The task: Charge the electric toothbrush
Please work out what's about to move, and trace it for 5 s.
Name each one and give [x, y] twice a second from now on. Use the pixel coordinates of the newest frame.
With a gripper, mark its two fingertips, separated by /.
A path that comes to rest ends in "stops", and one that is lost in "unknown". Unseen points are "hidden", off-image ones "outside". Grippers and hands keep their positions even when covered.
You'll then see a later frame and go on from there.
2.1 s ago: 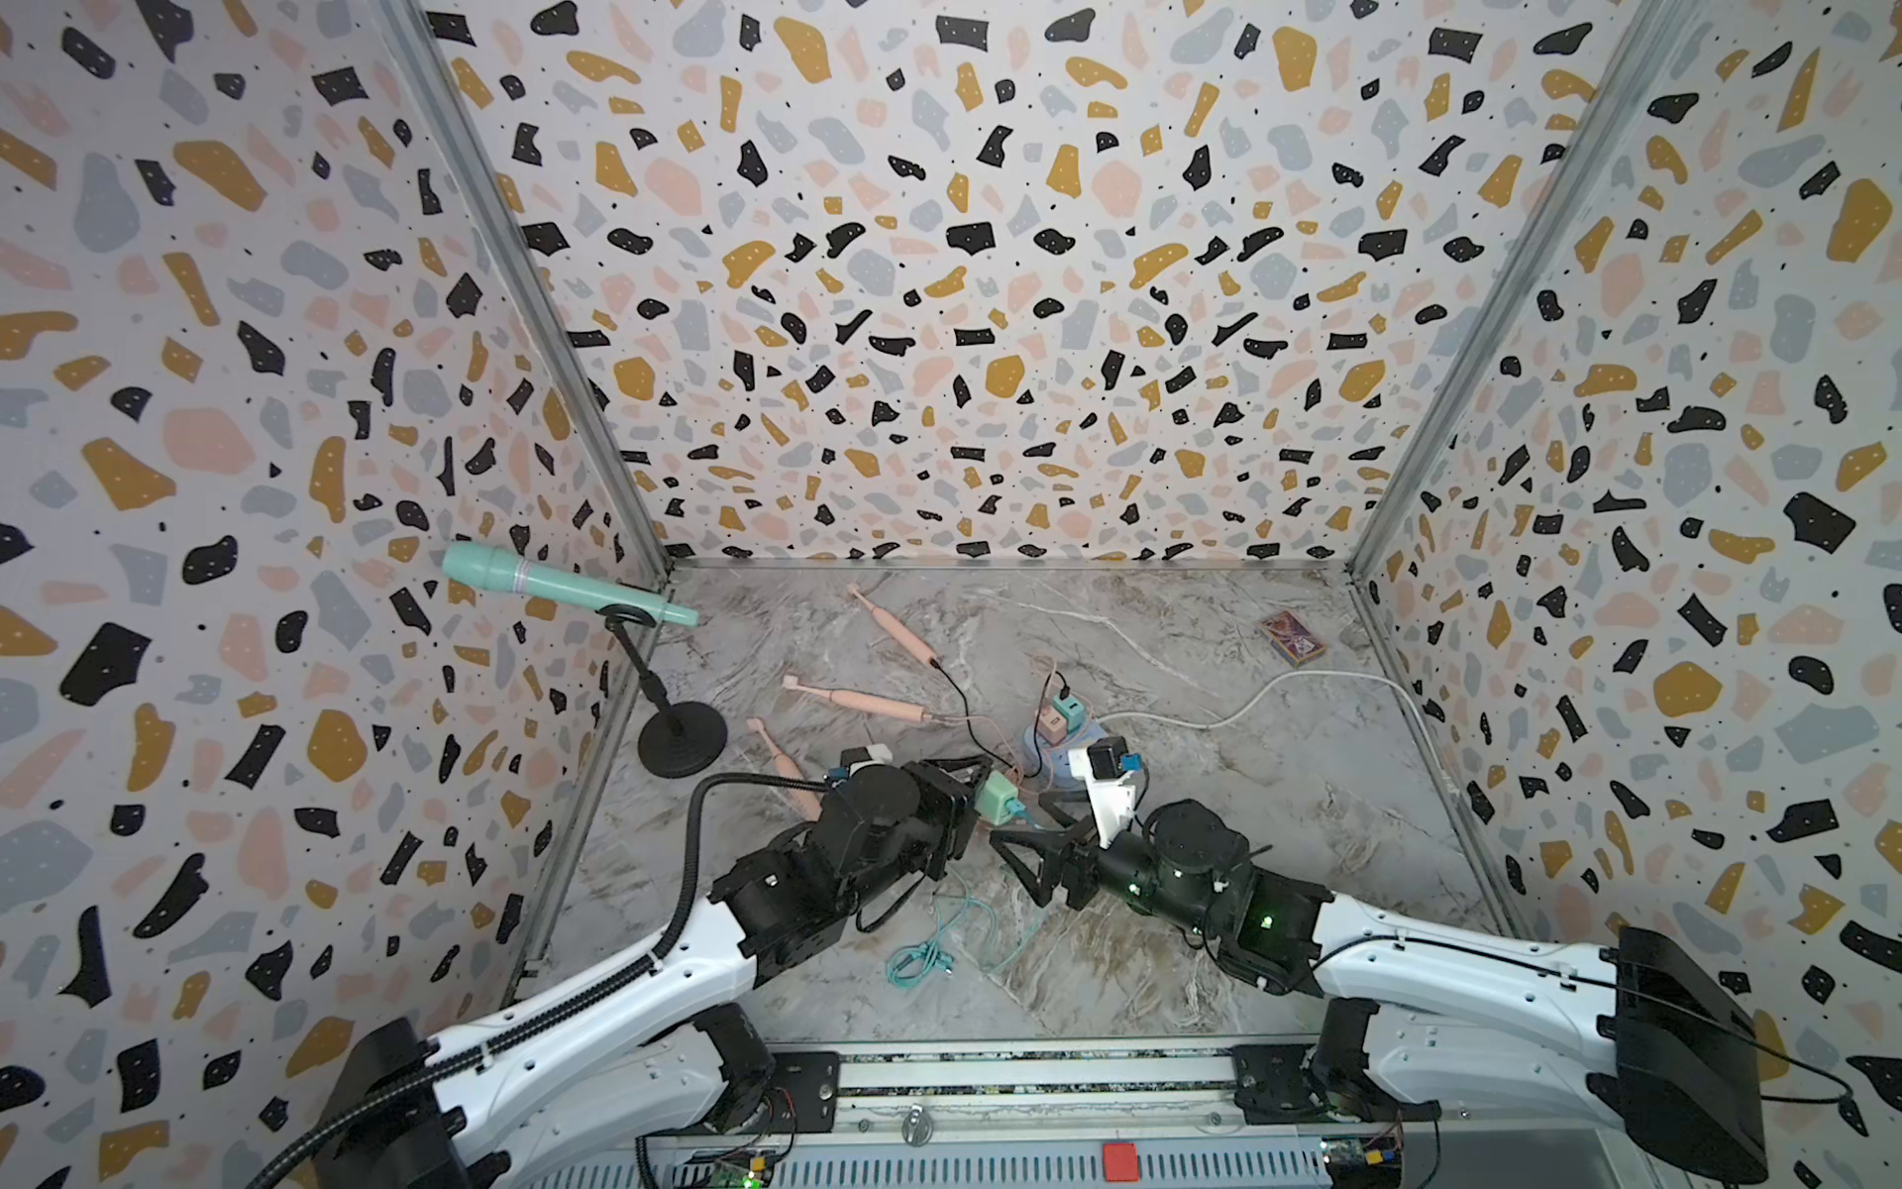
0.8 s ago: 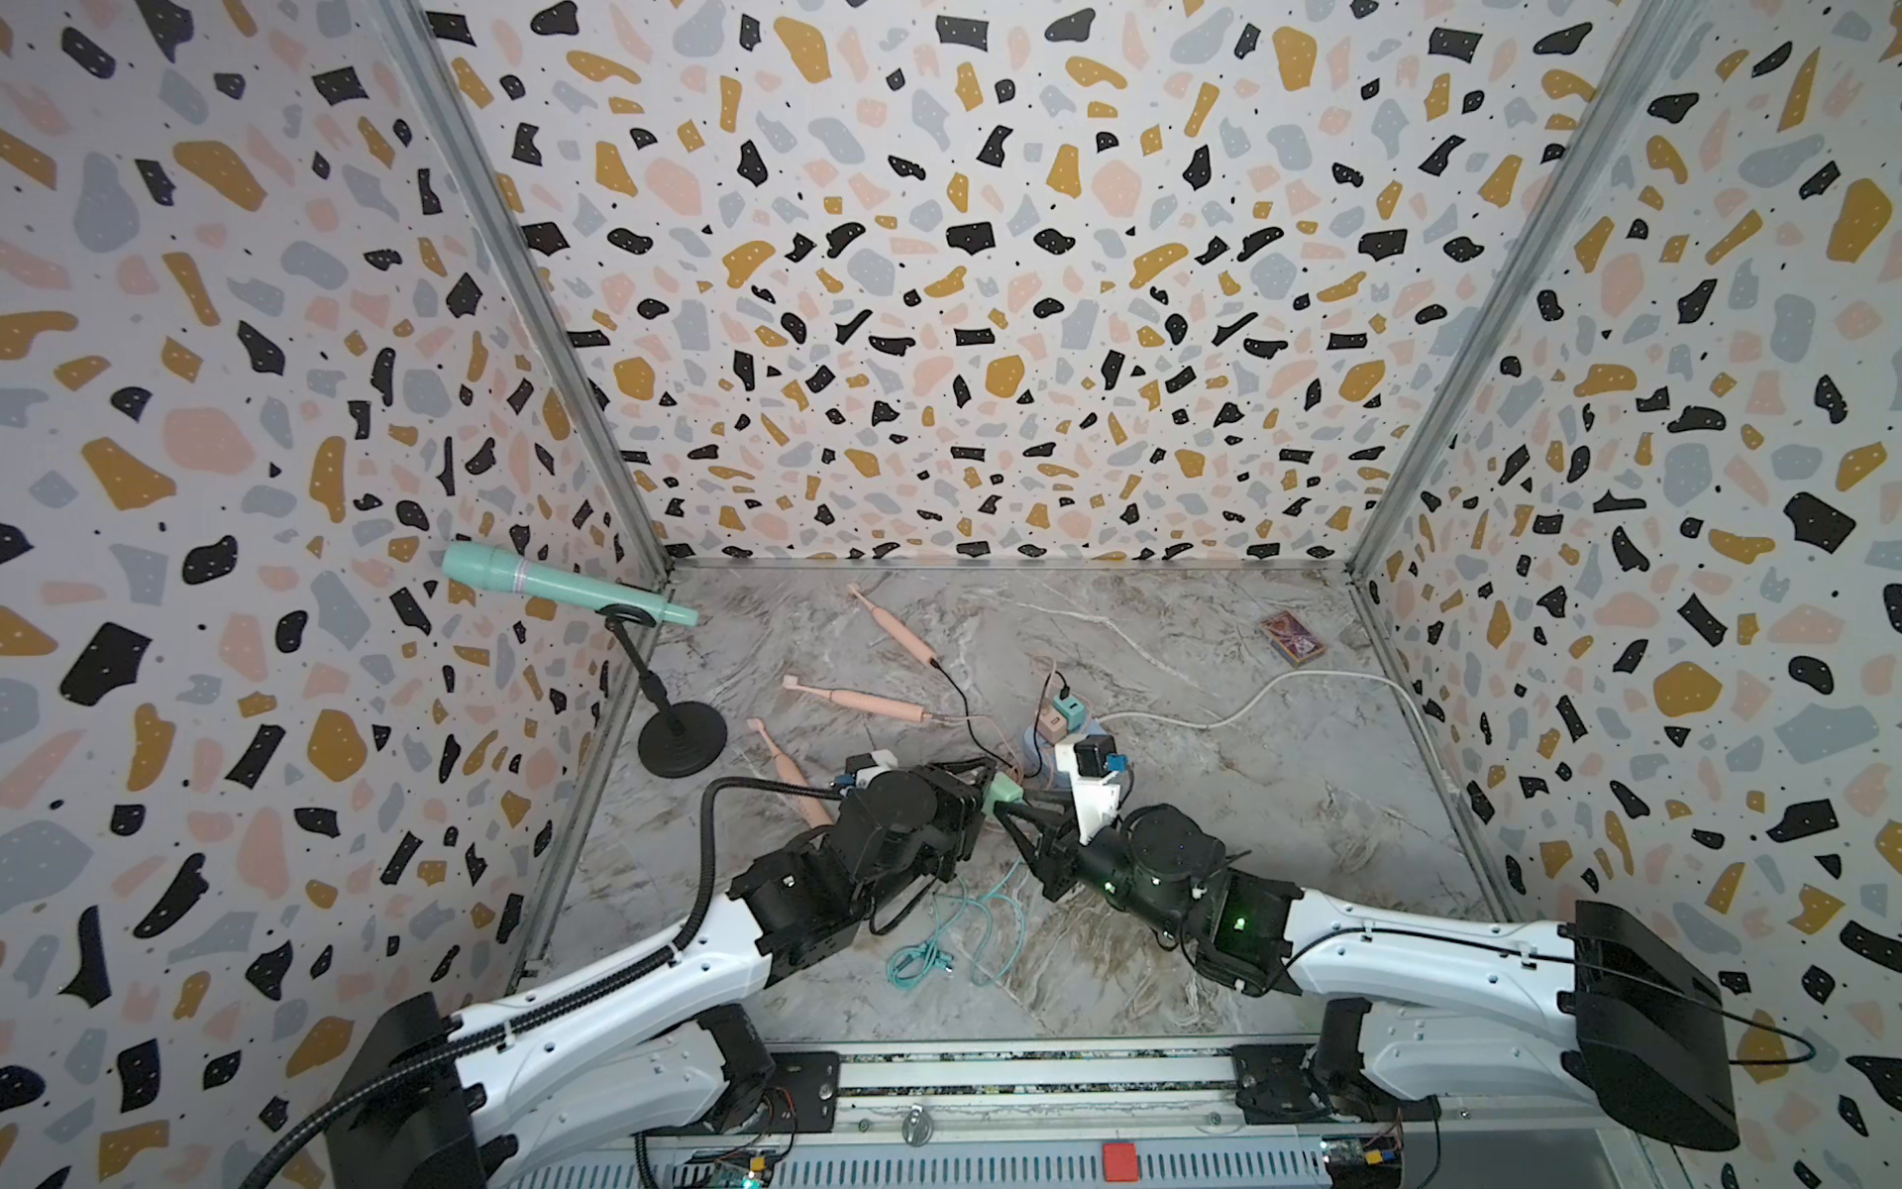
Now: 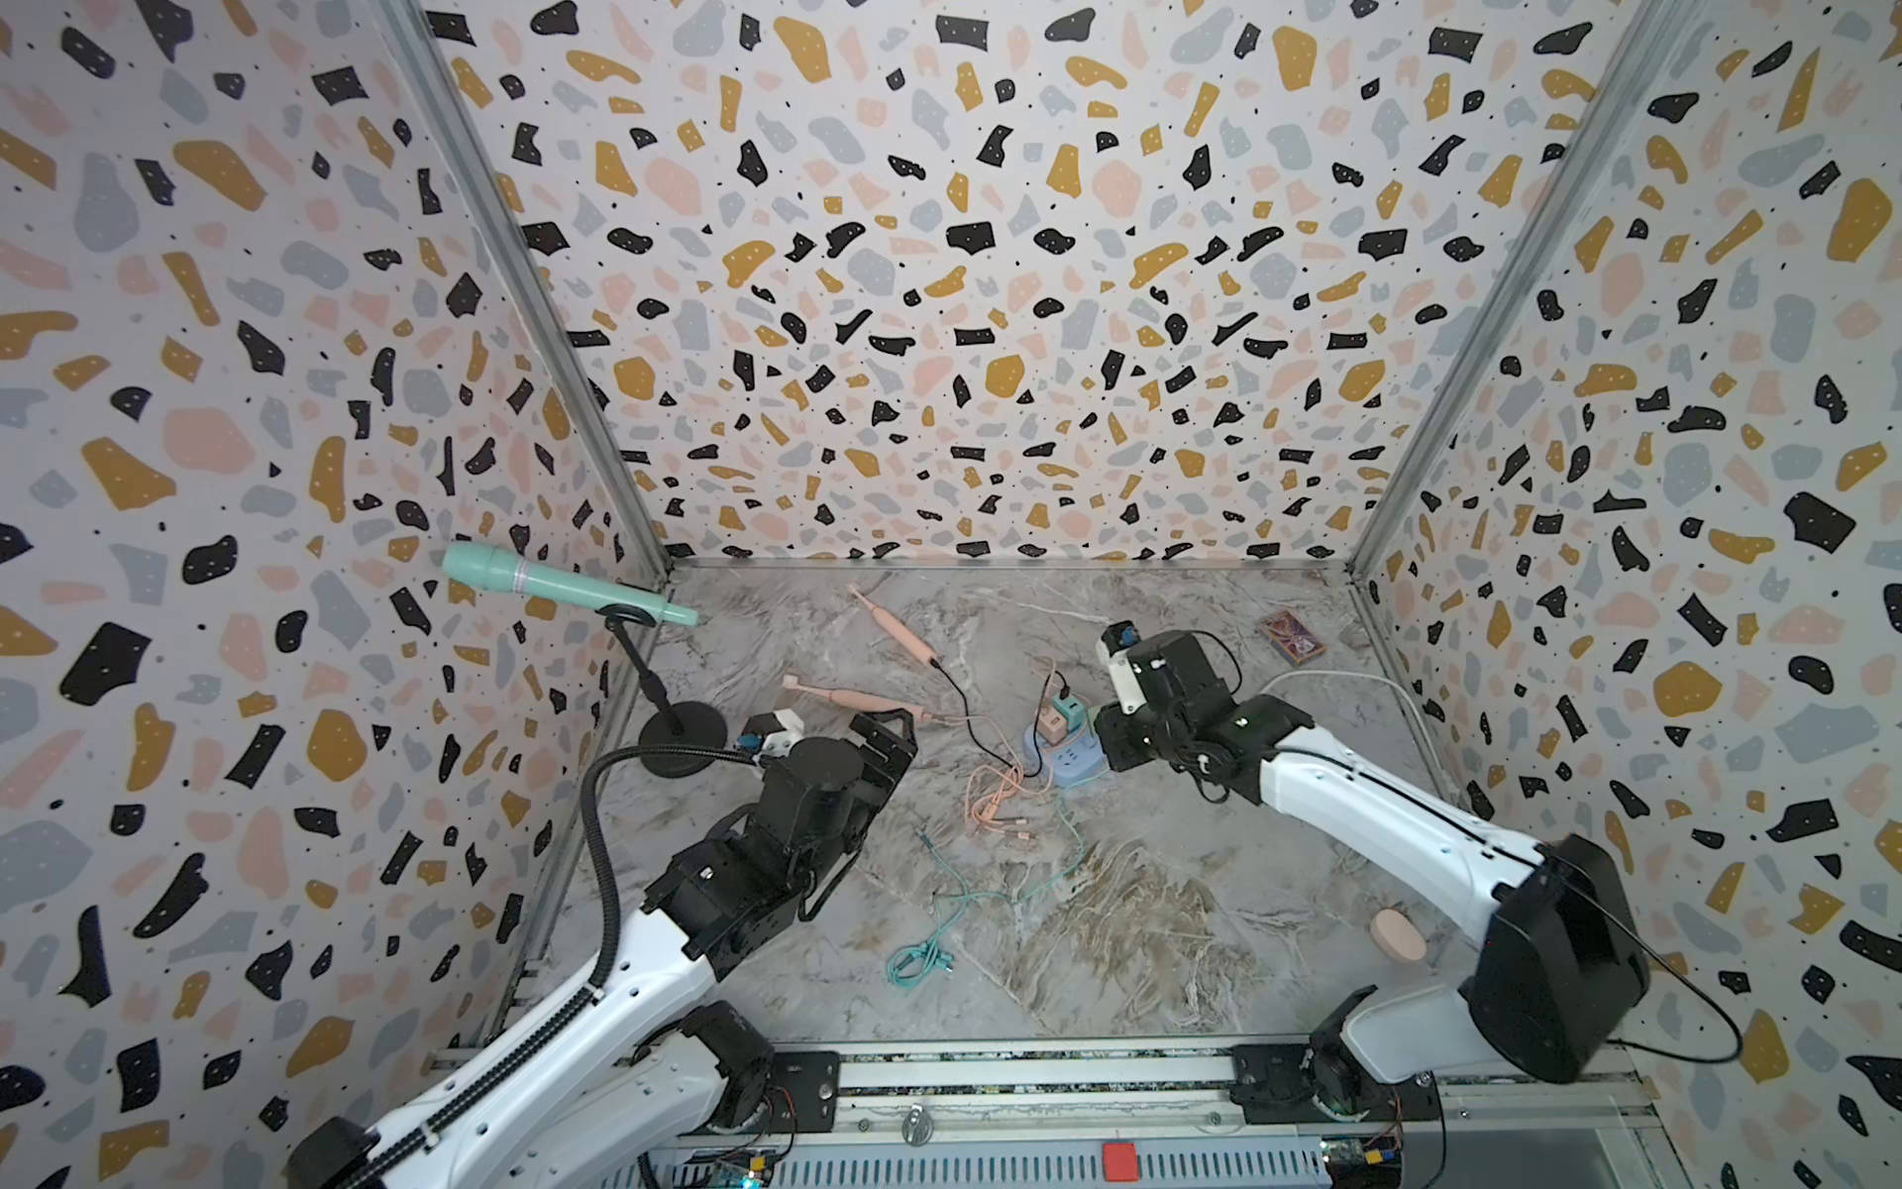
robot's left gripper: [867, 781]/[905, 716] [822, 784]/[874, 725] stops

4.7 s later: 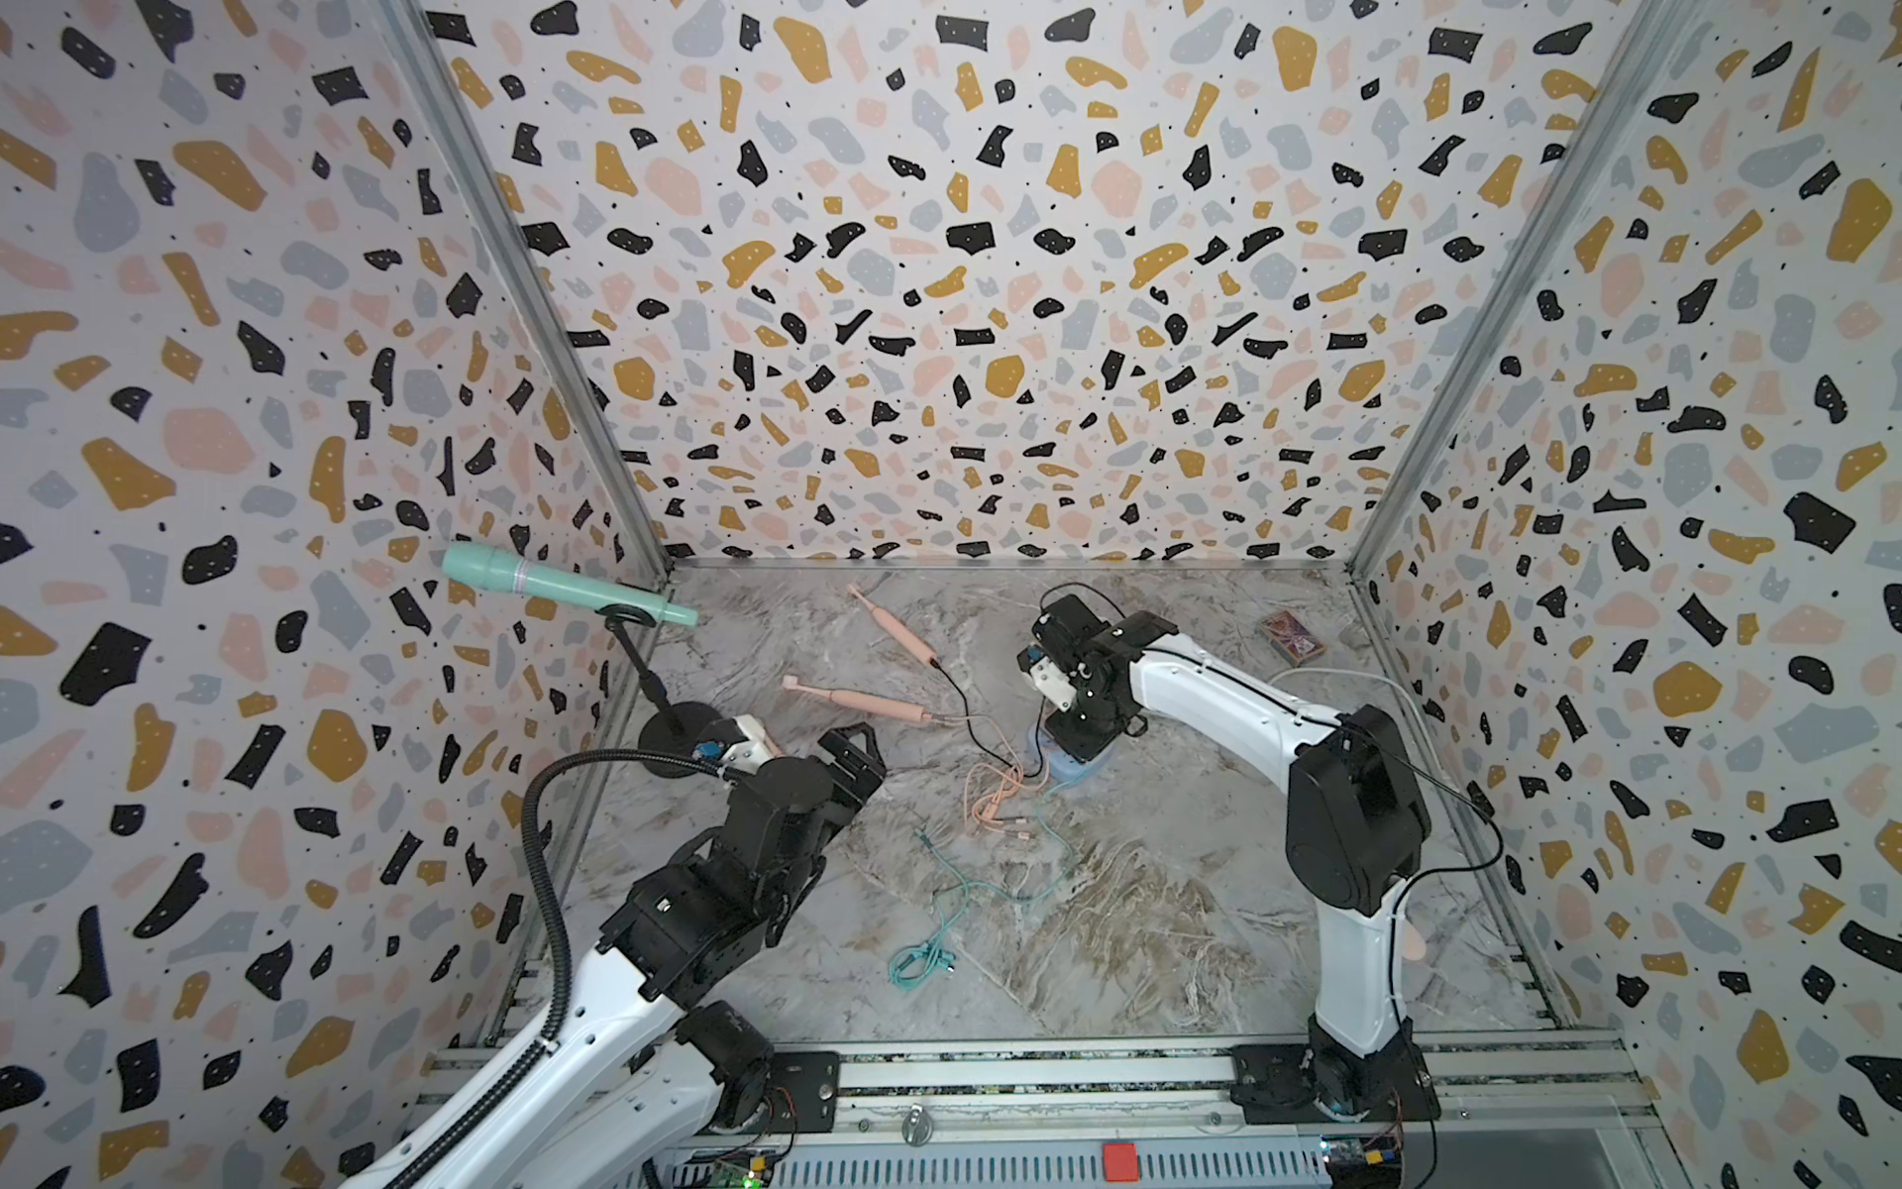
robot's left gripper: [813, 788]/[866, 729] [820, 788]/[872, 730] [823, 789]/[876, 732] [824, 790]/[877, 732] [825, 789]/[880, 732] [781, 780]/[839, 720] [745, 797]/[799, 731] [741, 817]/[792, 748] [752, 825]/[802, 758] stops
robot's right gripper: [1071, 752]/[1085, 740] [1071, 747]/[1084, 736] [1071, 744]/[1085, 733] [1070, 746]/[1083, 735] [1066, 735]/[1104, 707] [985, 816]/[1020, 776] [949, 887]/[971, 860] [922, 870]/[941, 846] [925, 853]/[940, 836] stops

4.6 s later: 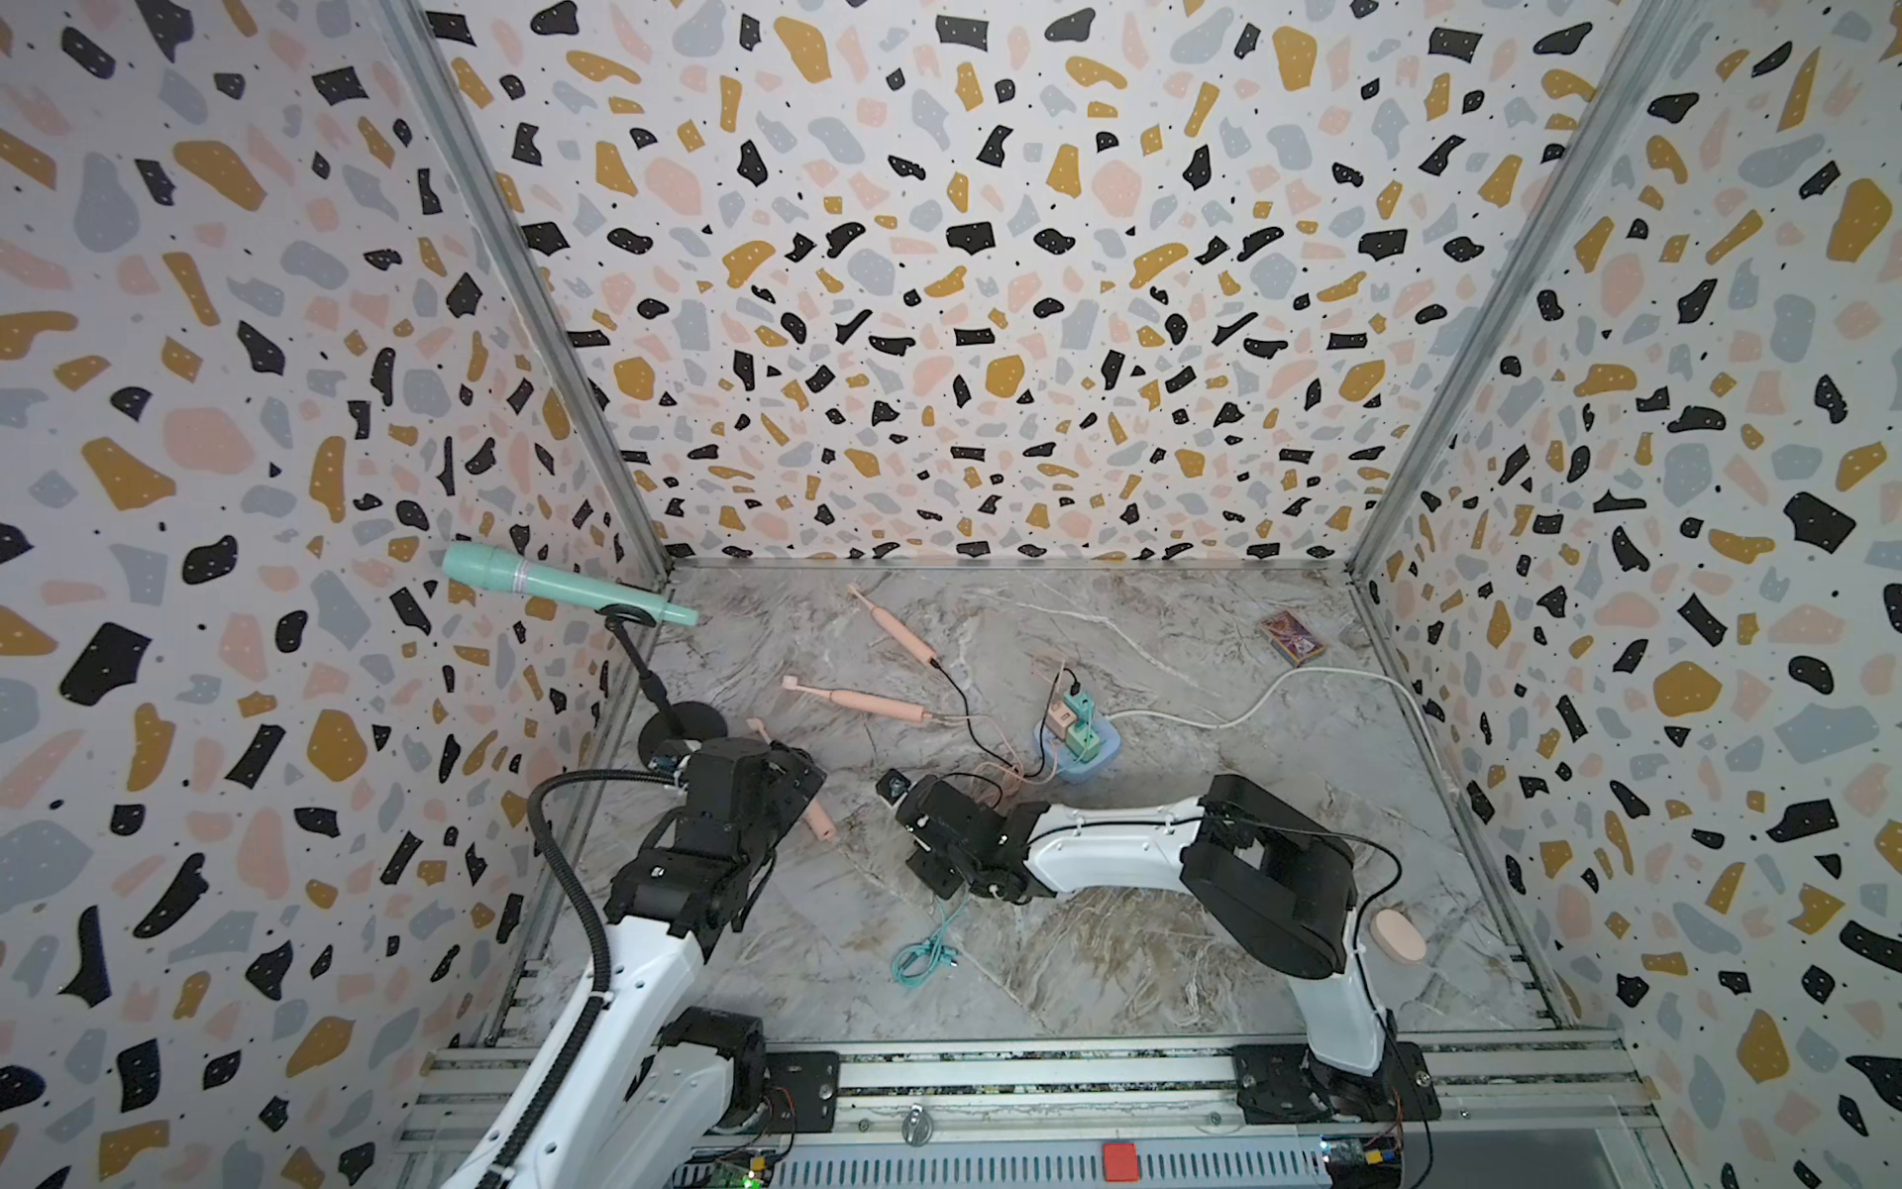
teal charging cable: [933, 942] [933, 954] [933, 965] [933, 978] stops
pink electric toothbrush: [794, 782] [794, 782] [794, 782] [794, 783] [790, 787] [798, 800] [808, 813] [813, 821] stops
robot's left gripper: [753, 825]/[803, 757] [746, 834]/[799, 767] [746, 833]/[799, 772] [762, 804]/[805, 761] [771, 801]/[798, 777] [787, 795]/[800, 783] [801, 829]/[813, 815] [810, 842]/[822, 828] stops
robot's right gripper: [927, 842]/[931, 837] [936, 862]/[938, 860] [919, 881]/[920, 879] [905, 895]/[906, 893] [902, 900]/[903, 898] [895, 896]/[896, 894] stops

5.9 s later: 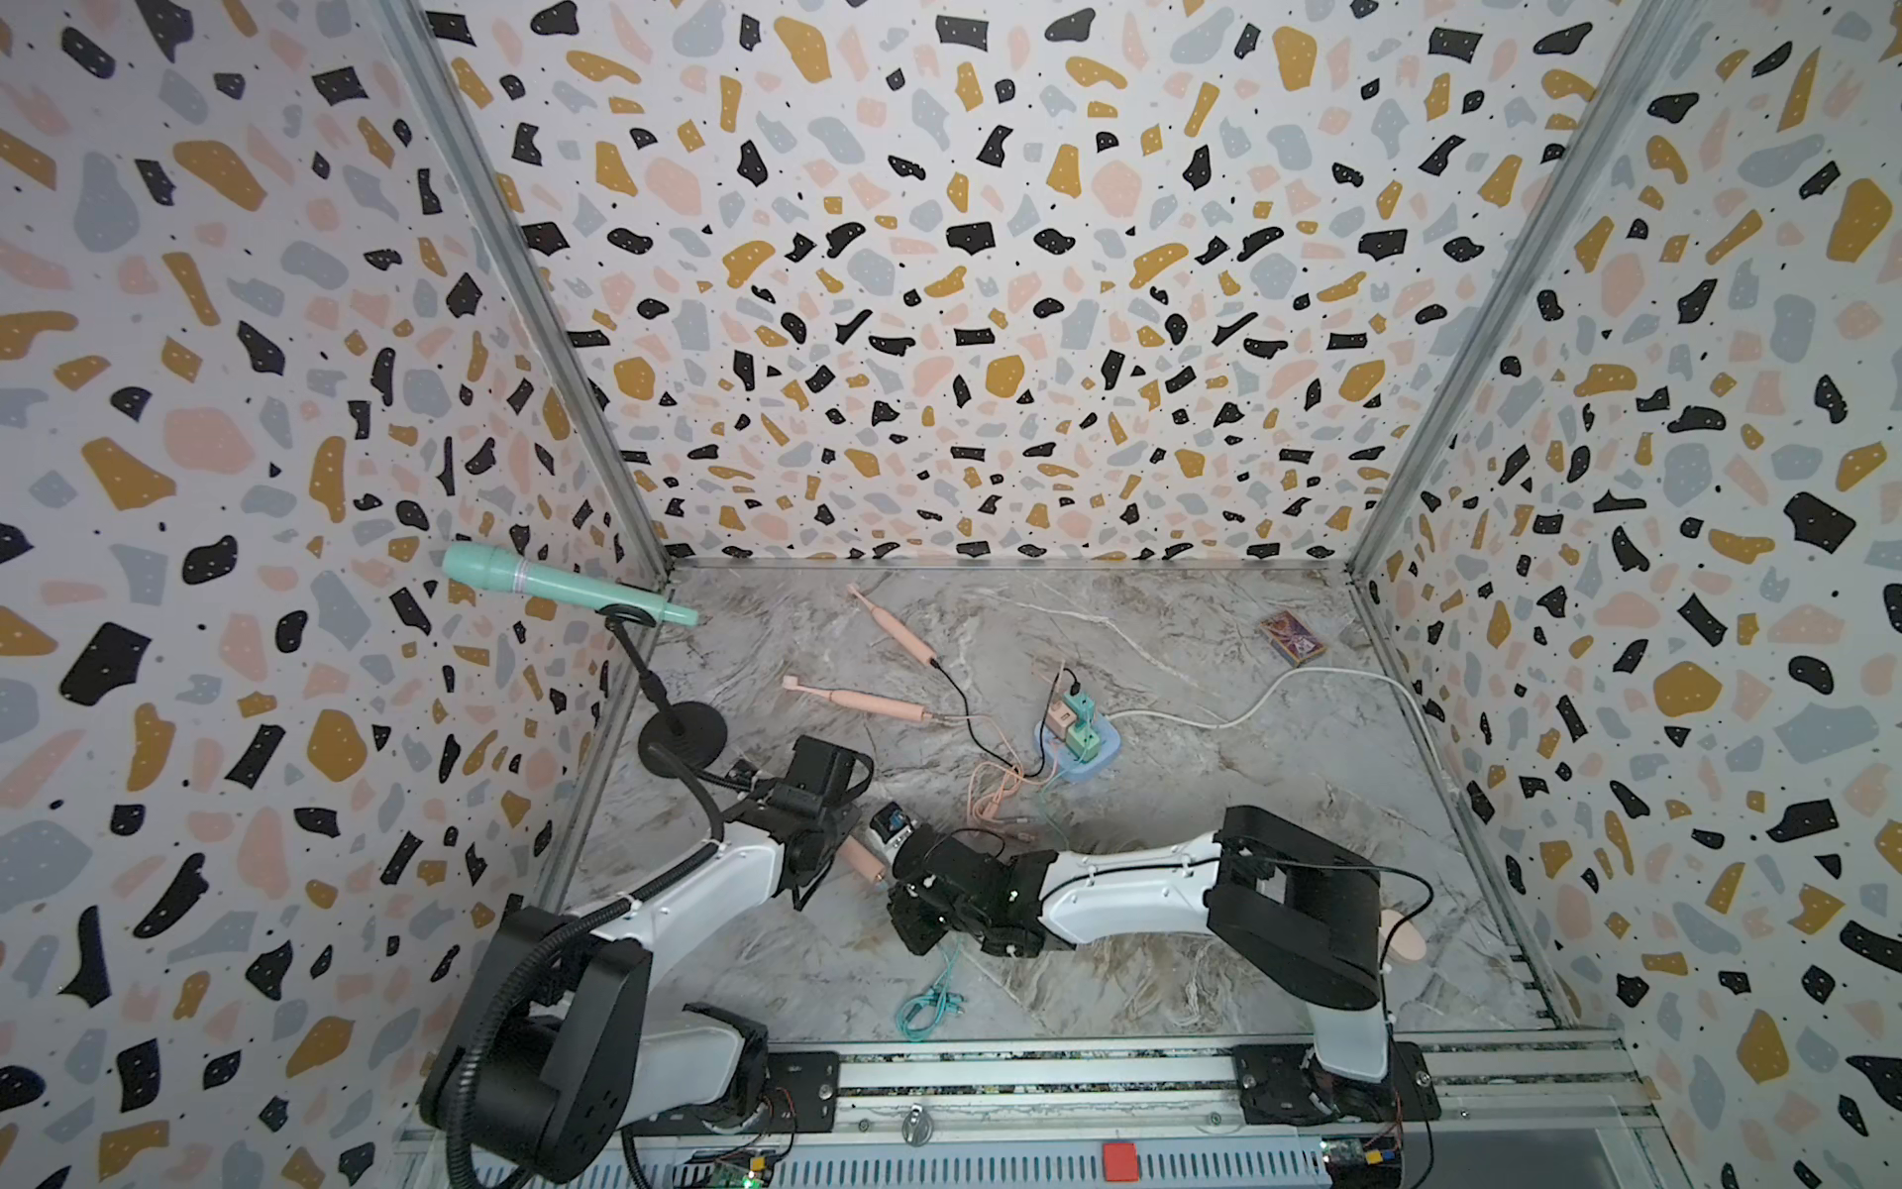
teal charging cable: [933, 996] [933, 998] [933, 999] [933, 999] [934, 999] [936, 999] [941, 969] [949, 932] stops
pink electric toothbrush: [826, 829] [833, 829] [836, 837] [839, 833] [844, 835] [844, 835] [834, 809] [842, 784] stops
robot's left gripper: [822, 838]/[833, 823] [827, 835]/[839, 821] [830, 846]/[841, 831] [834, 841]/[844, 825] [838, 840]/[848, 824] [839, 839]/[850, 824] [823, 800]/[834, 785] [838, 785]/[849, 772] [824, 789]/[877, 735] [718, 739]/[795, 698] [672, 750]/[752, 715]
robot's right gripper: [893, 894]/[895, 892] [900, 885]/[902, 883] [905, 893]/[906, 891] [909, 888]/[911, 886] [912, 888]/[914, 886] [916, 884]/[918, 883] [946, 861]/[985, 832] [1063, 815]/[1120, 790] [1167, 748]/[1244, 747] [1280, 724]/[1357, 748] [1248, 735]/[1323, 743]

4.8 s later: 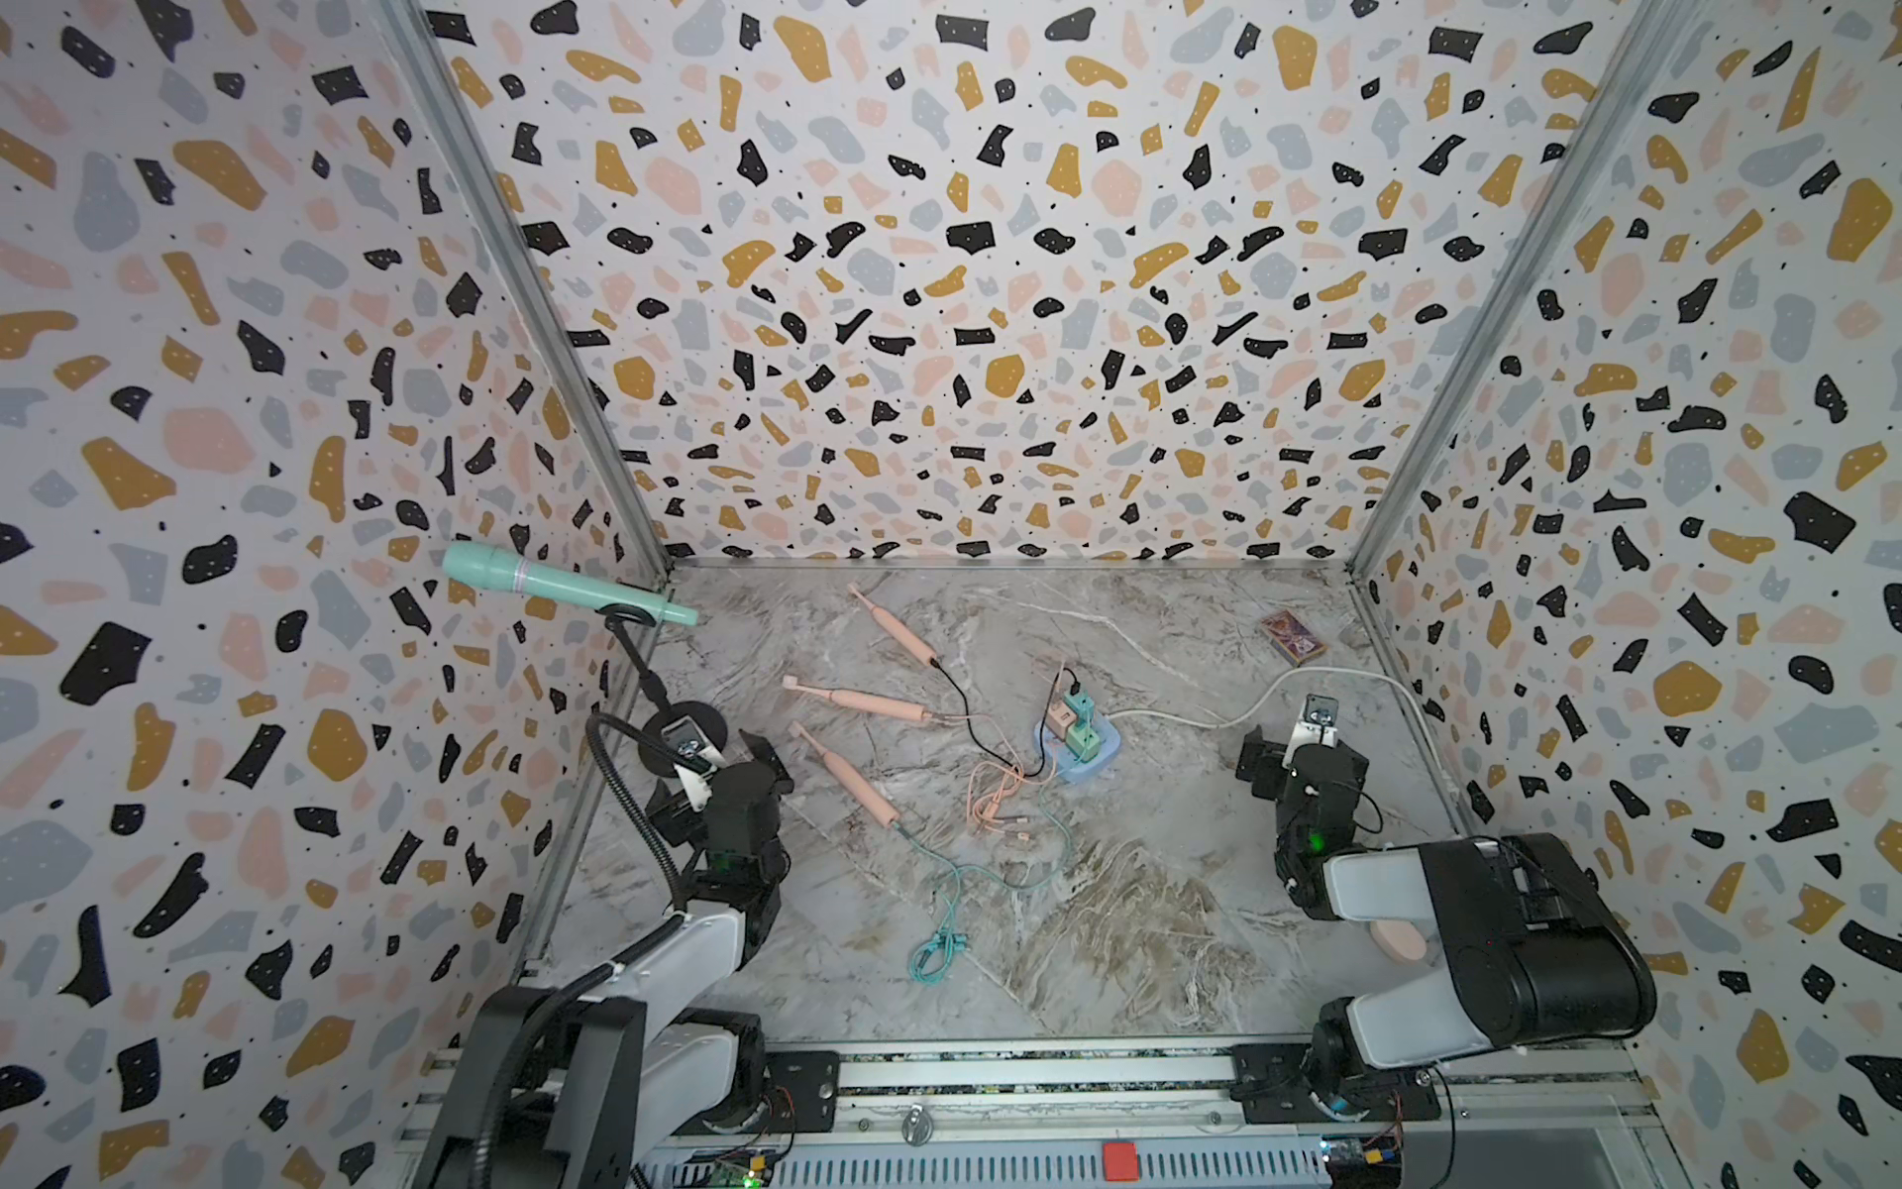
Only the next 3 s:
robot's left gripper: [664, 781]/[741, 737] [696, 773]/[776, 748] [699, 762]/[781, 739] [702, 759]/[784, 737] [711, 754]/[793, 737] [721, 746]/[803, 737] [725, 744]/[806, 736]

